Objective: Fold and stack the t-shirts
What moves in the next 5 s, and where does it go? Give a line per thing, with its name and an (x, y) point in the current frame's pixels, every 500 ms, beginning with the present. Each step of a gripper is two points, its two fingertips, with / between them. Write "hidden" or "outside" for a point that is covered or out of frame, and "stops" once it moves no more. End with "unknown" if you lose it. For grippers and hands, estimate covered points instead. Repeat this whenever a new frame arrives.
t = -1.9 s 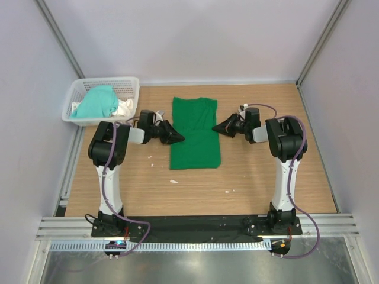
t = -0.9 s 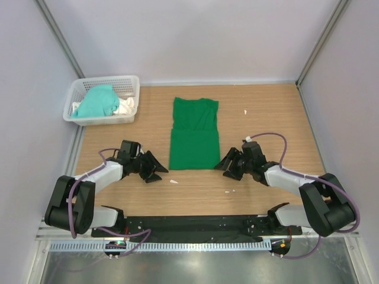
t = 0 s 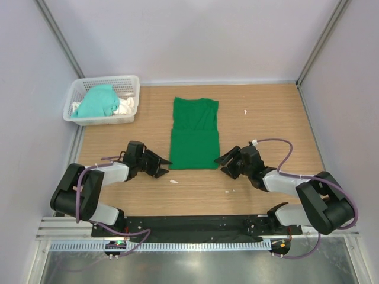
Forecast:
green t-shirt: (195, 134) (195, 134) (194, 139) (192, 151) (192, 160) (191, 156) (190, 148) (192, 139) (191, 130) stops
robot's left gripper: (168, 170)/(171, 163) (171, 167)/(171, 164) (169, 168)/(169, 168) (166, 184)/(166, 184) (160, 181)/(160, 181) (164, 159)/(164, 159) (168, 123)/(168, 123) (175, 113)/(175, 113) (175, 102)/(180, 99) (179, 111)/(183, 109) (199, 134)/(201, 134)
robot's right gripper: (215, 161)/(222, 169) (211, 162)/(216, 167) (212, 167)/(212, 167) (213, 185)/(213, 186) (215, 195)/(215, 195) (210, 173)/(210, 173) (213, 141)/(213, 141) (216, 131)/(216, 132) (224, 114)/(231, 121) (216, 114)/(220, 116) (212, 124)/(212, 124)

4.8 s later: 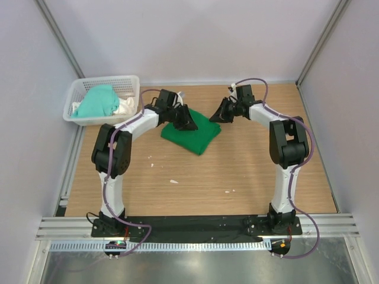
green t-shirt: (191, 130) (192, 130) (193, 132) (193, 132) (193, 131) (192, 131) (192, 131) (190, 133) (189, 134) (189, 137) (190, 138)
robot's left gripper: (195, 129)/(197, 128) (202, 148)/(203, 147) (201, 155)/(204, 154) (179, 130)/(181, 129) (175, 136)/(176, 135) (174, 130)/(175, 129) (173, 137)/(174, 136) (171, 139)/(173, 138) (184, 139)/(185, 138) (185, 147)/(188, 145) (182, 114)/(183, 113)
robot's right gripper: (210, 120)/(211, 121) (216, 127)/(216, 127) (219, 124)/(219, 124) (188, 109)/(189, 109) (182, 114)/(183, 114) (187, 108)/(188, 109) (188, 135)/(188, 135) (203, 150)/(203, 150) (192, 151)/(193, 151) (211, 149)/(211, 149) (204, 126)/(204, 127)

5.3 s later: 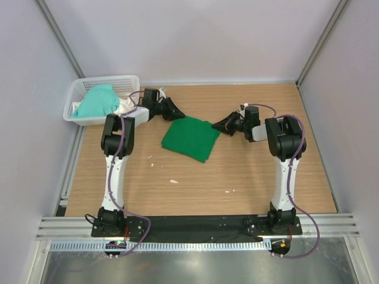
green t-shirt: (191, 138) (191, 138) (189, 137) (187, 137) (214, 144) (257, 159) (283, 174) (293, 178) (300, 179) (303, 183) (303, 184)
robot's left gripper: (184, 117)/(185, 116) (179, 110)/(182, 108) (169, 115)/(172, 113) (163, 130)/(166, 128) (163, 133)/(167, 131) (170, 133)/(173, 131) (180, 138)/(182, 136) (182, 139)/(184, 138) (182, 138)/(184, 137) (183, 137)/(185, 136) (180, 134)/(182, 133)
robot's right gripper: (213, 126)/(213, 127) (219, 116)/(229, 126) (212, 130)/(223, 137) (207, 129)/(211, 132) (221, 140)/(221, 140) (287, 165)/(288, 166) (312, 191)/(312, 192) (317, 198)/(316, 199) (325, 199)/(324, 201) (332, 200)/(329, 211) (325, 162)/(332, 175)

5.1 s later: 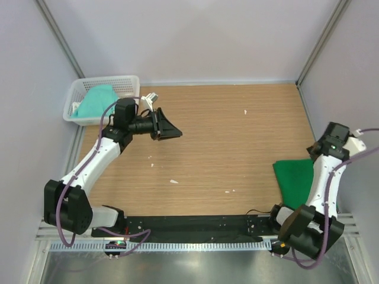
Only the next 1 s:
robot's left gripper: (180, 135)/(182, 133) (168, 158)/(170, 156) (163, 176)/(164, 175)
robot's right gripper: (315, 156)/(322, 169) (217, 150)/(237, 155) (212, 167)/(226, 175)

